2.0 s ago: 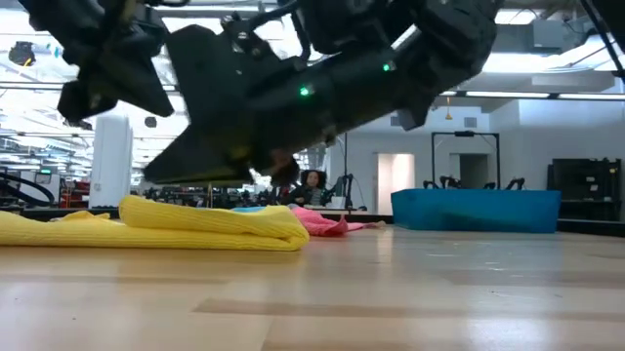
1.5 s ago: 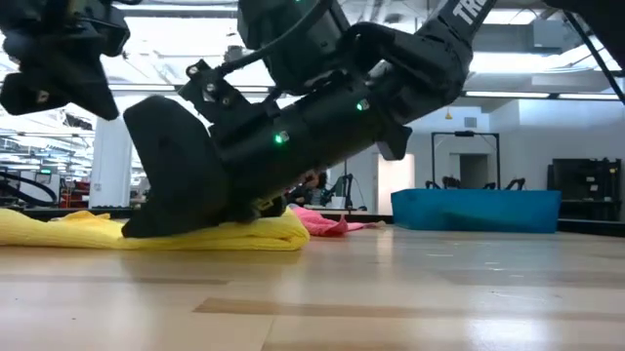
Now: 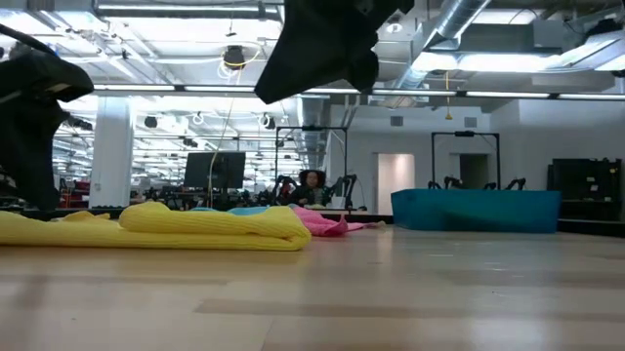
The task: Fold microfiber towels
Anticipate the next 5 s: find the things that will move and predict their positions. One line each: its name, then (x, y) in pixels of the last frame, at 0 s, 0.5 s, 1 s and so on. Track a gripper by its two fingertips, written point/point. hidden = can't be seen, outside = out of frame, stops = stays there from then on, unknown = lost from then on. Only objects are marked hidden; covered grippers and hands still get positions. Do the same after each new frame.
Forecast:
yellow microfiber towel: (146, 227) (156, 226) (173, 223) (186, 217) (197, 208) (209, 204) (225, 206) (240, 208) (251, 210) (263, 213) (273, 214)
robot's left gripper: outside/(57, 217) (44, 229)/(50, 226) (74, 188)/(74, 187) (142, 167)/(142, 167) (186, 156)/(186, 155) (209, 145)/(209, 144) (236, 170)/(236, 170) (279, 168)/(280, 167) (281, 162)/(283, 160) (302, 179)/(303, 178) (314, 179)/(315, 179)
robot's right gripper: (261, 94)/(266, 99) (231, 153)/(238, 157) (218, 238)/(225, 240) (214, 192)/(221, 196) (262, 215)/(269, 216) (266, 235)/(271, 235) (255, 240)/(261, 240) (264, 240)/(270, 240) (287, 192)/(292, 193) (343, 225)/(346, 224) (336, 228)/(339, 227)

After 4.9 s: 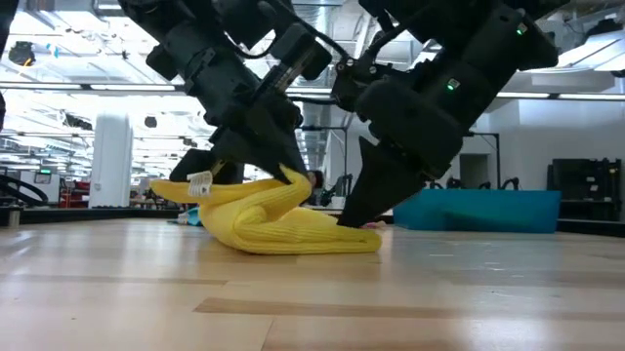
yellow microfiber towel: (272, 214) (275, 213) (277, 211) (279, 211) (281, 213) (283, 215) (281, 215) (282, 215) (290, 215) (292, 218) (293, 224)
robot's left gripper: (306, 185)/(307, 185) (311, 181)/(313, 178) (318, 173)/(331, 158) (318, 171)/(343, 135) (324, 162)/(356, 109) (324, 30)/outside (94, 128)/(121, 101) (150, 235)/(181, 220) (239, 192)/(265, 172) (297, 138)/(321, 103) (242, 141)/(264, 113)
robot's right gripper: (339, 228)/(342, 227) (338, 237)/(340, 236) (338, 238)/(340, 236) (338, 238)/(340, 236) (339, 239)/(342, 237) (341, 240)/(343, 238) (339, 239)/(341, 237) (338, 238)/(340, 236) (339, 235)/(341, 234) (369, 179)/(370, 179) (330, 182)/(333, 186)

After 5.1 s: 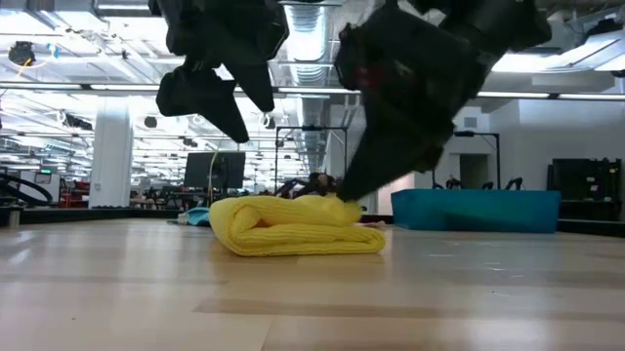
yellow microfiber towel: (293, 225) (304, 226) (310, 227) (313, 229) (316, 231) (323, 232) (331, 232) (339, 231) (343, 230) (346, 232) (351, 234)
robot's left gripper: (244, 140)/(265, 111) (256, 139)/(277, 114) (276, 168)/(300, 137) (272, 183)/(294, 154) (259, 222)/(281, 199) (253, 257)/(268, 246) (259, 255)/(269, 247) (282, 165)/(289, 144) (280, 187)/(288, 174) (302, 176)/(310, 161) (275, 224)/(282, 220)
robot's right gripper: (338, 195)/(342, 199) (365, 223)/(366, 223) (364, 167)/(368, 171) (328, 163)/(333, 167) (354, 242)/(359, 243) (345, 180)/(351, 183) (338, 225)/(343, 225) (357, 245)/(362, 244) (346, 142)/(351, 146) (402, 256)/(408, 257) (430, 266)/(433, 266)

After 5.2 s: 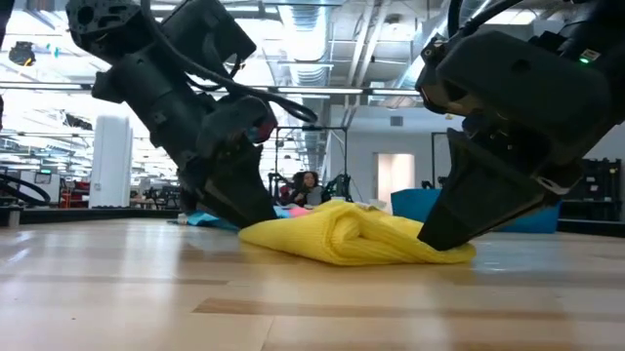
yellow microfiber towel: (353, 235) (363, 235) (369, 235) (374, 233) (385, 233) (392, 234) (396, 233) (401, 234) (403, 235) (405, 235) (410, 236)
robot's left gripper: (262, 242)/(269, 238) (302, 188)/(313, 173) (338, 177)/(347, 162) (333, 239)/(338, 237) (320, 260)/(320, 260) (318, 264)/(318, 264) (323, 262)/(323, 262) (329, 259)/(329, 259) (331, 258)/(331, 258) (332, 256)/(332, 256) (335, 254)/(335, 254)
robot's right gripper: (435, 269)/(438, 268) (500, 173)/(507, 179) (503, 199)/(576, 242) (534, 191)/outside (441, 182)/(514, 230) (485, 203)/(578, 253) (456, 241)/(533, 284) (477, 221)/(548, 263) (470, 193)/(537, 237) (472, 216)/(540, 257) (478, 252)/(520, 277)

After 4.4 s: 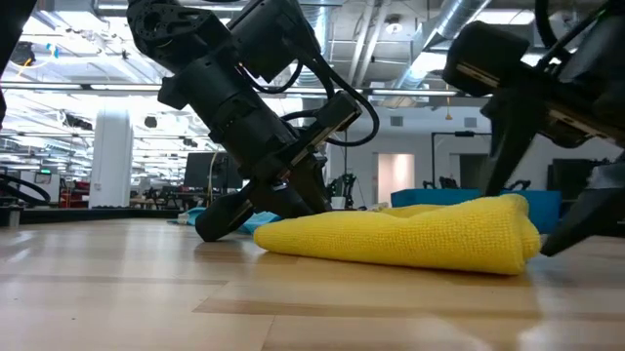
yellow microfiber towel: (404, 235) (409, 236) (416, 232) (438, 205) (436, 179) (435, 170) (435, 165) (439, 164) (460, 178) (472, 195) (471, 204)
robot's left gripper: (332, 257)/(332, 257) (335, 254)/(335, 254) (339, 242)/(339, 242) (306, 128)/(306, 128) (279, 132)/(279, 132) (280, 130)/(280, 130) (285, 136)/(285, 136) (287, 139)/(287, 139) (289, 140)/(289, 140) (288, 133)/(294, 126) (283, 64)/(287, 49)
robot's right gripper: (472, 209)/(540, 250) (464, 243)/(525, 280) (497, 255)/(500, 256) (499, 174)/(499, 174) (469, 133)/(469, 133) (427, 96)/(427, 96) (405, 91)/(405, 91) (464, 139)/(464, 139) (479, 159)/(481, 159) (480, 157)/(494, 156) (406, 83)/(417, 97)

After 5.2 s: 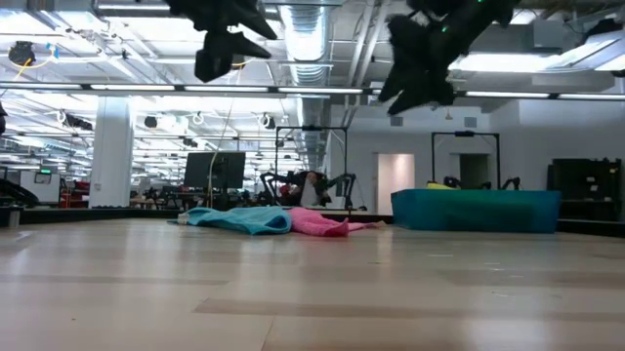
pink microfiber towel: (322, 222) (322, 222) (322, 222) (321, 220) (319, 197) (314, 175) (307, 166) (304, 163) (303, 162) (297, 160) (293, 160)
robot's left gripper: (269, 55)/(274, 40) (248, 54)/(252, 37) (238, 58)/(243, 42) (239, 62)/(244, 47) (235, 81)/(241, 68) (264, 75)/(271, 62) (278, 49)/(283, 33) (284, 65)/(294, 43) (282, 93)/(299, 73) (242, 127)/(261, 115) (232, 64)/(244, 42)
robot's right gripper: (380, 102)/(390, 115) (356, 203)/(358, 203) (346, 239)/(343, 228) (334, 219)/(334, 219) (324, 140)/(324, 140) (322, 83)/(322, 83) (301, 58)/(301, 58) (292, 43)/(292, 43) (292, 44)/(292, 44) (292, 42)/(292, 42) (295, 50)/(295, 50)

